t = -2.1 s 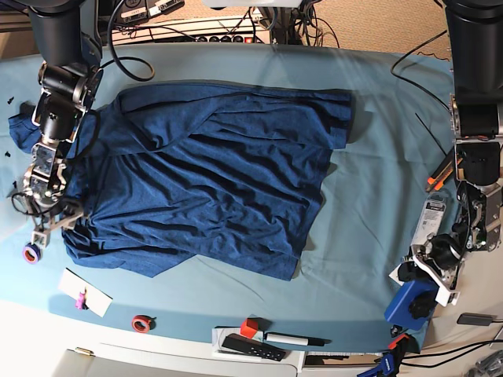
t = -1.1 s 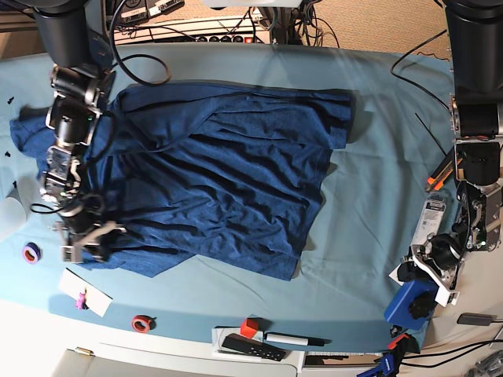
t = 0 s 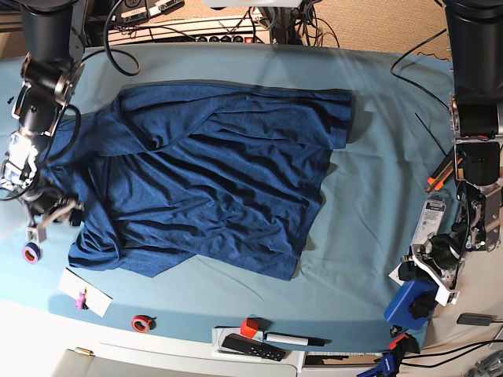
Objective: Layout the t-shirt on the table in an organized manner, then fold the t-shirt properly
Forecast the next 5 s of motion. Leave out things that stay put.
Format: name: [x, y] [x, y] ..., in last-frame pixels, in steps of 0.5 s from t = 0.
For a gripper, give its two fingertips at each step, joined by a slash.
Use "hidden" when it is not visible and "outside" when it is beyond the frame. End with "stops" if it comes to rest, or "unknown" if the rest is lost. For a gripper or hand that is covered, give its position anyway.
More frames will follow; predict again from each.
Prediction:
robot's right gripper: [83, 219]/[68, 217] [85, 205]/[70, 204] [104, 216]/[89, 216] [91, 213]/[90, 213] [67, 213]/[65, 213] [88, 207]/[69, 208] [96, 212]/[77, 211] [83, 224]/[64, 221] [92, 220]/[74, 215] [98, 223]/[92, 220] [96, 228]/[94, 228]

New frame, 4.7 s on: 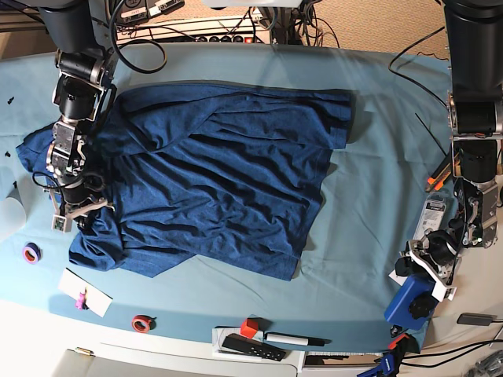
dark blue t-shirt: [204, 174] [204, 175] [205, 175] [204, 175] [204, 175] [204, 175] [191, 174] [182, 173] stops
robot's left gripper: [413, 277]/[400, 277] [414, 277]/[400, 277] [416, 273]/[402, 273] [415, 273]/[401, 273] [416, 273]/[402, 273] [416, 273]/[402, 273] [416, 273]/[402, 273] [359, 257]/[343, 256] [312, 262]/[295, 261] [280, 262]/[262, 260] [261, 256]/[244, 254]
robot's right gripper: [95, 221]/[94, 221] [105, 224]/[89, 220] [90, 227]/[82, 218] [96, 245]/[84, 239] [108, 228]/[94, 222] [111, 224]/[109, 224] [72, 227]/[70, 226] [60, 224]/[58, 224] [73, 218]/[71, 217] [77, 207]/[75, 206] [77, 207]/[75, 206]

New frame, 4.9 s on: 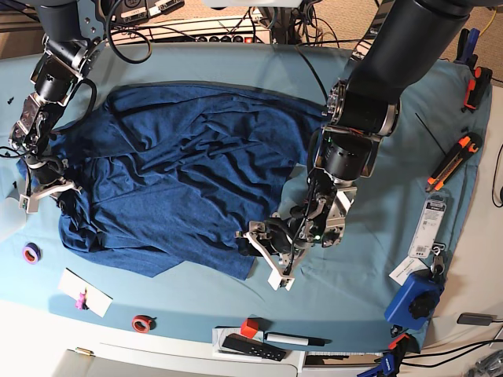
dark blue t-shirt: [181, 173] [181, 173] [181, 173] [186, 174] [194, 178] [199, 180] stops
robot's left gripper: [262, 256]/[244, 254] [250, 250]/[233, 248] [243, 257]/[236, 256] [259, 263]/[257, 262] [310, 263]/[309, 263] [334, 265]/[333, 265] [330, 270]/[330, 270] [295, 269]/[294, 269] [287, 260]/[286, 260] [287, 253]/[286, 253] [287, 253]/[286, 253]
robot's right gripper: [77, 207]/[75, 206] [76, 208]/[75, 208] [77, 208]/[75, 208] [75, 210]/[73, 209] [75, 218]/[66, 214] [53, 215]/[45, 210] [51, 217]/[43, 211] [65, 180]/[65, 180] [61, 161]/[58, 153] [49, 151]/[50, 141] [42, 158]/[39, 149]

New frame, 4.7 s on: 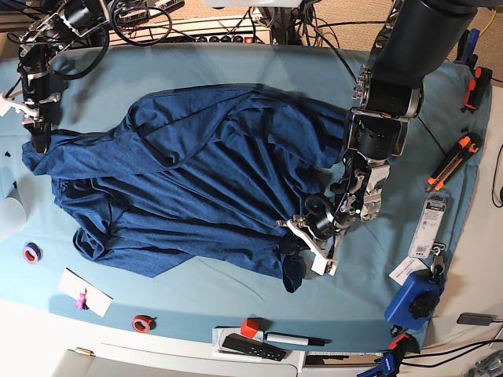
dark blue t-shirt: [201, 181] [201, 181] [201, 181] [201, 181] [201, 181] [201, 181] [198, 180] [195, 178] [193, 176] stops
robot's right gripper: [51, 151]/[51, 141] [30, 162]/[24, 154] [42, 135]/[40, 123] [66, 149]/[65, 137] [49, 165]/[46, 150] [51, 150]/[51, 149] [32, 120]/[31, 119] [35, 102]/[35, 101] [27, 82]/[26, 81] [28, 84]/[24, 76] outside

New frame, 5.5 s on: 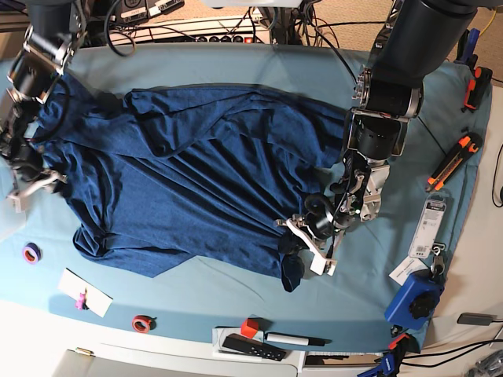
dark blue t-shirt: [192, 174] [192, 174] [192, 174] [190, 171] [187, 165] [184, 160] [182, 157] [181, 154] stops
robot's left gripper: [286, 253]/[285, 253] [288, 253]/[287, 253] [288, 253]/[287, 253] [308, 265]/[307, 265] [304, 258]/[304, 258] [325, 248]/[325, 248] [330, 236]/[329, 236] [327, 197]/[326, 197] [341, 198]/[341, 198] [344, 183]/[336, 181] [365, 228]/[356, 225]
robot's right gripper: [75, 191]/[62, 186] [82, 197]/[67, 190] [79, 188]/[78, 188] [74, 196]/[74, 195] [71, 193]/[70, 193] [50, 171]/[49, 171] [28, 156]/[27, 155] [32, 142]/[31, 141] [42, 138]/[41, 138] [44, 133]/[36, 130] [23, 149]/[12, 145]

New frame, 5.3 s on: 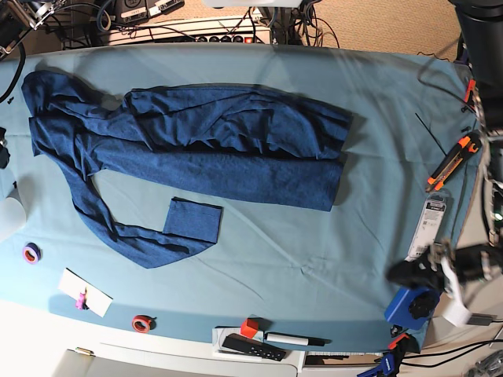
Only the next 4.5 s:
robot's left gripper: [402, 288]/[392, 284] [390, 276]/[379, 272] [435, 313]/[420, 309] [438, 305]/[423, 301] [438, 304]/[423, 299] [436, 291]/[421, 286] stops
robot's right gripper: [10, 162]/outside [15, 172]/[3, 168] [85, 190]/[71, 192] [97, 229]/[80, 232] [108, 232]/[92, 236] [101, 243]/[90, 245] [106, 227]/[91, 230] [98, 227]/[97, 228] [122, 204]/[121, 205] [153, 157]/[151, 157]

